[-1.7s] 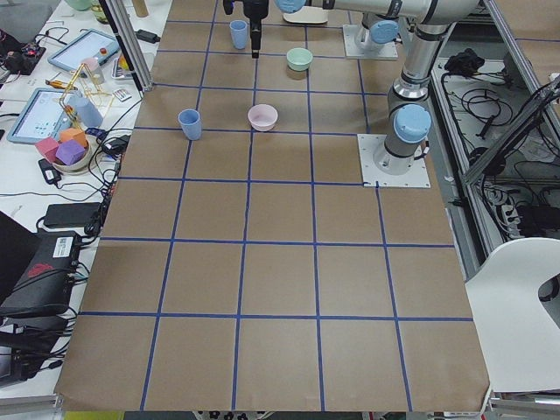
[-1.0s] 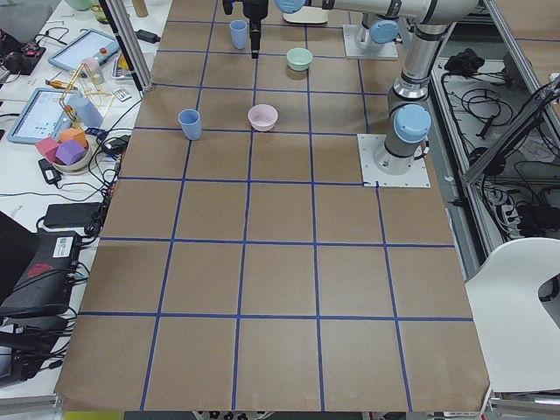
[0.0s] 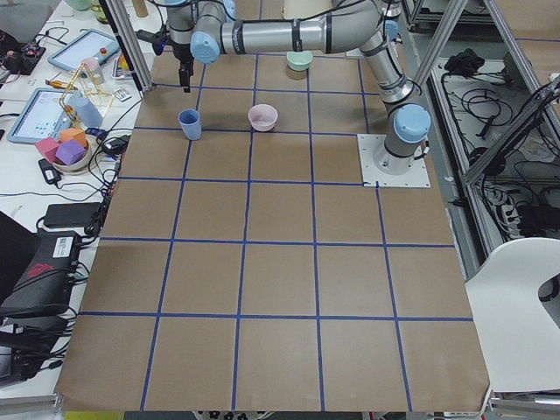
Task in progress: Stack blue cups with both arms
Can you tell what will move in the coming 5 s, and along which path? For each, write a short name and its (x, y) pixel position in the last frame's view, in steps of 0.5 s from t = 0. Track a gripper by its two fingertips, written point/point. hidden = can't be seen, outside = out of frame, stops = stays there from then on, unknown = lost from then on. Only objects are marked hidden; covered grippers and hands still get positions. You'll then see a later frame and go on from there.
blue cup: (190, 124) (190, 124) (190, 120) (191, 114) (192, 107) (207, 86) (223, 80) (240, 79) (252, 79) stops
right gripper: (186, 92)/(186, 86) (184, 110)/(184, 103) (185, 112)/(185, 106) (189, 104)/(187, 100) (192, 96)/(190, 93) (207, 76)/(205, 73) (222, 70)/(221, 67) (238, 70)/(236, 67) (252, 69)/(251, 65) (263, 65)/(262, 61) (273, 60)/(273, 56)

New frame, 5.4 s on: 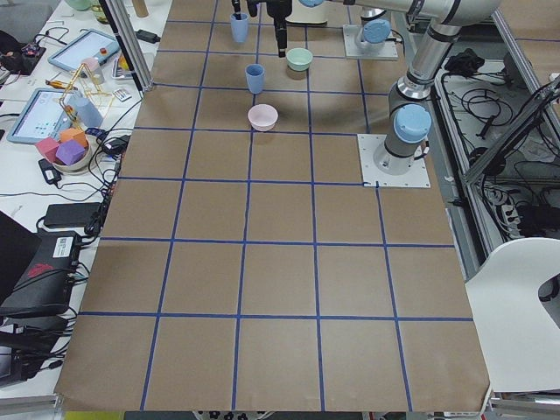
light blue cup: (239, 27) (247, 33) (251, 40) (252, 47) (253, 53) (252, 55) (251, 57) (253, 64) stops
left gripper: (238, 19)/(238, 17) (245, 24)/(245, 22) (249, 31)/(249, 28) (250, 38)/(250, 35) (252, 45)/(252, 41) (251, 47)/(251, 43) (250, 49)/(249, 45) (249, 46)/(246, 40) outside outside outside
right gripper: (282, 57)/(282, 52) (270, 64)/(270, 59) (265, 67)/(265, 62) stops

